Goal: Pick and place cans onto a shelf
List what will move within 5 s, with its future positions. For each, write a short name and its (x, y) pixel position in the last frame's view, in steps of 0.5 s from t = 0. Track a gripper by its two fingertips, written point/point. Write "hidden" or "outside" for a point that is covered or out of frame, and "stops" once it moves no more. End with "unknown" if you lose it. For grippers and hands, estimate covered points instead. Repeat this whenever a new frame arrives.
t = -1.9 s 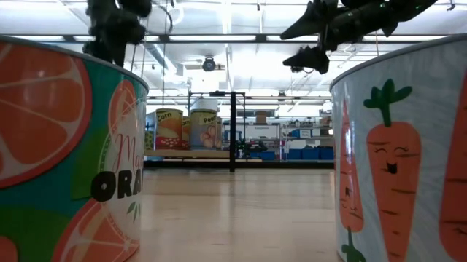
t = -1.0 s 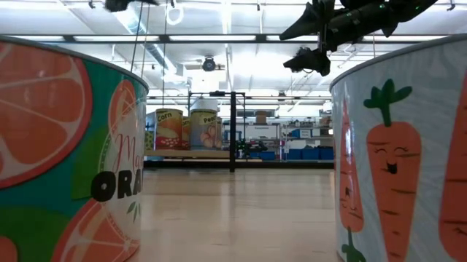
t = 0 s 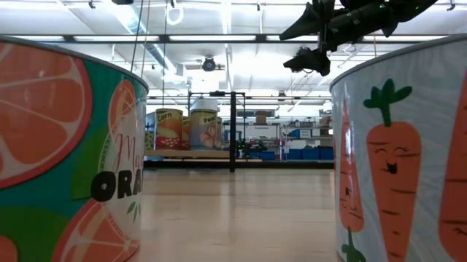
robot's left gripper: outside (132, 24)/outside (120, 26)/(132, 2) (105, 21)/outside (81, 31)/(90, 4) (51, 31)/outside (10, 30)/outside outside outside outside outside

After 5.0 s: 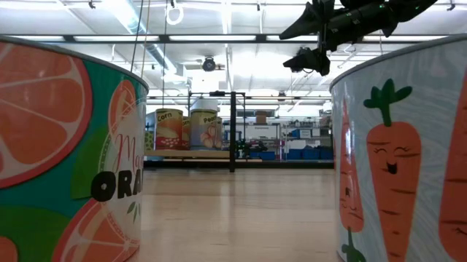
robot's left gripper: outside outside (27, 59)/outside (38, 58)/(1, 8) (15, 77)/outside outside (72, 50)/outside (141, 96)/(172, 50) (191, 99)/(221, 69) (121, 87)/(146, 40) (101, 41)/outside

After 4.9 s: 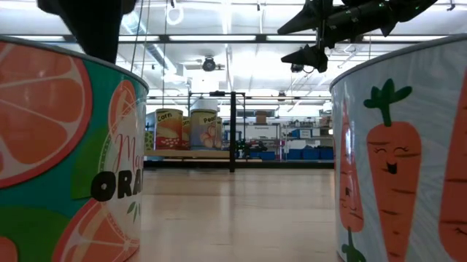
mandarin orange can: (60, 154) (60, 154) (60, 154) (60, 154) (60, 154) (60, 154) (60, 154) (60, 154) (60, 154) (68, 156) (68, 161)
robot's left gripper: (103, 57)/outside (75, 56)/outside (80, 64)/outside (120, 68)/outside outside outside outside (107, 30)/outside (38, 62)/outside (99, 138)/outside (163, 161)/(87, 181)

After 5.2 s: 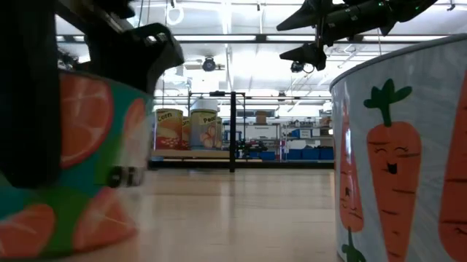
mandarin orange can: (66, 163) (135, 47) (101, 73) (90, 120) (93, 126) (96, 132) (97, 134) (99, 138) stops
robot's left gripper: (133, 159)/(55, 161) (158, 47)/(159, 40) (111, 79)/(107, 79) (100, 125)/(91, 129) (107, 128)/(99, 135) (110, 131)/(103, 137) (107, 132)/(98, 137) (109, 130)/(99, 137) (115, 117)/(110, 122) (111, 126)/(108, 131) (109, 123)/(105, 129)
robot's right gripper: (277, 20)/(281, 49) (276, 16)/(279, 45) outside/(275, 29) outside/(275, 27) stops

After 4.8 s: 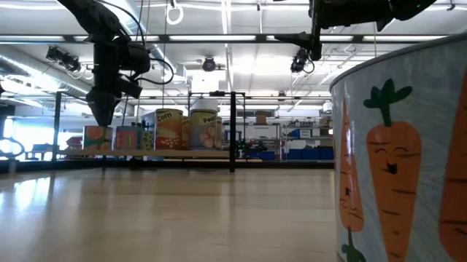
sliced carrots can: (413, 154) (413, 154) (413, 154) (413, 154) (413, 154) (413, 154) (268, 159) (201, 162) (201, 162) (201, 162) (207, 162)
robot's left gripper: (109, 125)/(105, 131) (123, 101)/(124, 105) (174, 57)/(176, 32) outside outside outside (8, 29)/outside (87, 138)/(38, 124) (61, 168)/(31, 169) (142, 167)/(140, 164) (188, 187)/(212, 197)
robot's right gripper: outside/(275, 29) outside/(275, 29) outside/(278, 14) outside outside outside/(420, 132) (234, 92)/(243, 112) outside/(295, 10) outside outside/(322, 0) outside

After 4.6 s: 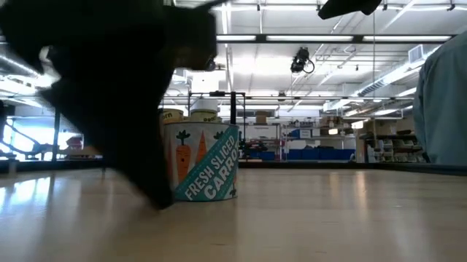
sliced carrots can: (201, 162) (208, 162) (216, 162) (223, 162) (202, 130) (180, 98) (159, 65) (128, 90) (121, 111) (125, 120) (124, 126)
robot's left gripper: (157, 187)/(163, 199) (207, 182)/(232, 188) (224, 174)/(247, 185) (237, 176)/(260, 178) (234, 174)/(264, 166) (200, 108)/(200, 102) (165, 72)/(169, 68) (133, 95)/(133, 93) (120, 116)/(125, 118) (125, 124)/(125, 128) (119, 130)/(121, 133)
robot's right gripper: outside outside (358, 138)/(328, 128) (271, 109)/(274, 117) (373, 94)/(346, 134) outside/(340, 46) (299, 34)/(296, 51) (303, 51)/(302, 67) (299, 57)/(301, 70) (302, 60)/(305, 73) (308, 66)/(310, 77)

